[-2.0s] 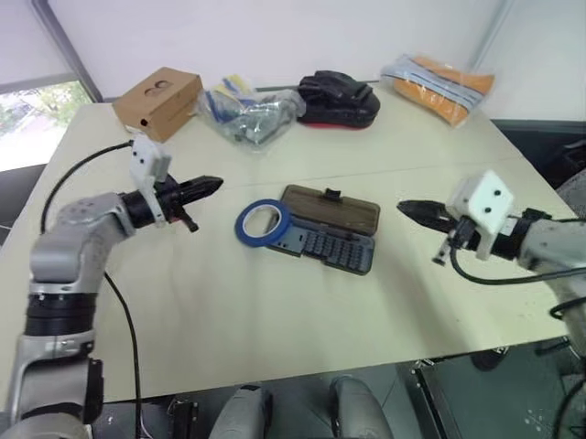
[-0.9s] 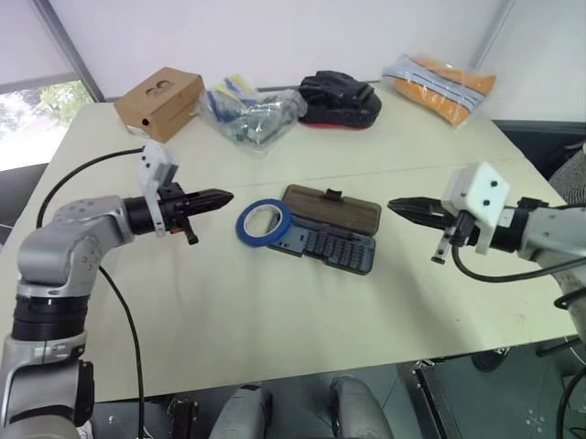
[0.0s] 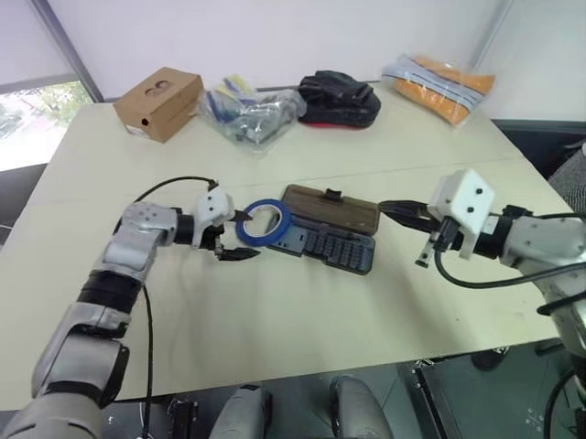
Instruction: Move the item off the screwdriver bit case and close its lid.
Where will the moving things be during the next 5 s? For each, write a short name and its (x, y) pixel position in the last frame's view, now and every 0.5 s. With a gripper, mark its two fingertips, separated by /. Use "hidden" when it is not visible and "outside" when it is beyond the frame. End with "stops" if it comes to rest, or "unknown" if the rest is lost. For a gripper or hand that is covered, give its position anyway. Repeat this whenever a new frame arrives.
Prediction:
blue tape roll: (263, 222) (253, 216) (244, 211) (197, 214) (137, 225) (87, 234) (78, 239) stops
dark screwdriver bit case: (324, 229) (325, 229) (326, 229) (326, 229) (326, 229) (326, 229) (326, 229) (326, 229) (326, 229) (330, 229) (339, 244)
left gripper: (253, 218)/(260, 252) (252, 219)/(260, 244) (251, 221)/(261, 235) (209, 221)/(221, 230) (153, 226)/(164, 231) (104, 228)/(119, 231) (194, 186)/(223, 195) (250, 197)/(272, 215) stops
right gripper: (378, 204)/(378, 208) (378, 204)/(378, 207) (377, 204)/(377, 207) (372, 205)/(372, 208) (364, 207)/(364, 210) (357, 209)/(357, 212) (378, 191)/(370, 201) (377, 187)/(367, 191) (381, 209)/(369, 216) (384, 216)/(373, 215) (382, 220)/(371, 217)

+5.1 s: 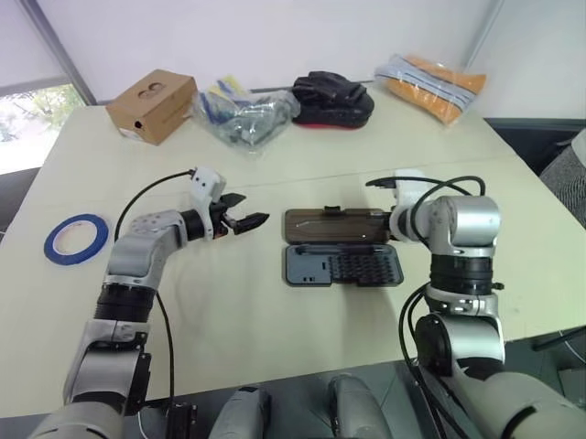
dark screwdriver bit case: (341, 248) (328, 256) (322, 264) (321, 272) (327, 278) stops
left gripper: (246, 197)/(269, 215) (245, 197)/(268, 215) (246, 196)/(269, 215) (247, 195)/(270, 214) (247, 195)/(270, 213) (252, 198)/(273, 218) (264, 211)/(280, 231) (275, 234)/(285, 247) (286, 256)/(290, 263) (292, 291)/(292, 295) (298, 309)/(298, 313)
right gripper: (381, 220)/(370, 218) (368, 230)/(356, 228) (360, 235)/(348, 234) (359, 240)/(347, 241) (364, 245)/(354, 247) (365, 244)/(359, 251) (363, 237)/(366, 252) (363, 229)/(367, 243) (362, 220)/(368, 234) (352, 209)/(354, 230) (340, 209)/(328, 247)

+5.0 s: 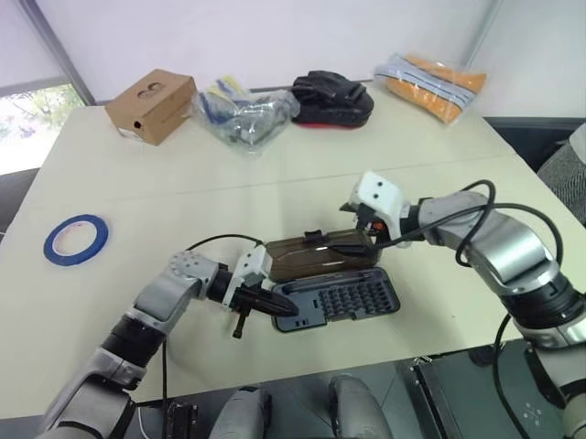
dark screwdriver bit case: (329, 280) (329, 280) (329, 280) (328, 279) (323, 276) (323, 276) (318, 272) (314, 268) (314, 266) stops
left gripper: (298, 309)/(298, 313) (298, 309)/(298, 313) (296, 307)/(296, 311) (295, 301)/(295, 304) (294, 291)/(294, 295) (292, 290)/(292, 294) (291, 263)/(291, 266) (290, 240)/(290, 243) (286, 233)/(286, 235) (283, 225)/(283, 228) (286, 225)/(286, 228)
right gripper: (340, 209)/(328, 247) (340, 211)/(328, 244) (337, 215)/(325, 240) (333, 220)/(324, 236) (329, 226)/(324, 236) (329, 219)/(323, 238) (331, 224)/(330, 241) (333, 227)/(336, 243) (330, 218)/(333, 235) (328, 210)/(331, 228) (354, 191)/(350, 222)

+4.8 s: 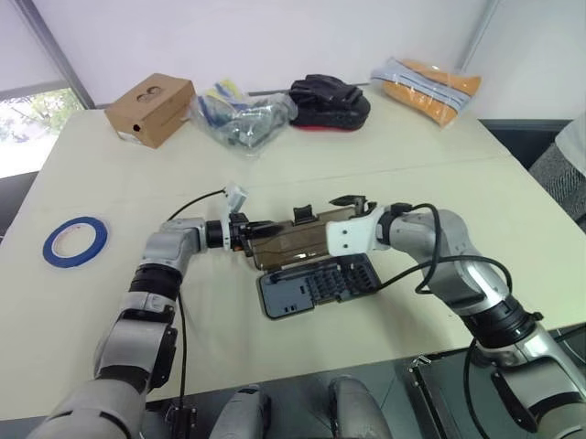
dark screwdriver bit case: (314, 262) (318, 263) (324, 281) stops
left gripper: (284, 225)/(284, 228) (289, 226)/(289, 229) (292, 263)/(292, 266) (317, 288)/(316, 291) (322, 265)/(322, 268) (324, 249)/(324, 251) (328, 252)/(328, 254) (327, 253)/(326, 255) (324, 251)/(323, 254) (309, 242)/(309, 245) (274, 237)/(274, 240)
right gripper: (330, 202)/(331, 229) (391, 174)/(379, 213) (410, 188)/(395, 223) (403, 207)/(390, 243) (373, 259)/(371, 292) (347, 303)/(346, 306) (338, 310)/(337, 313) (335, 306)/(334, 309) (335, 305)/(334, 308) (360, 308)/(359, 311) (400, 279)/(399, 283)

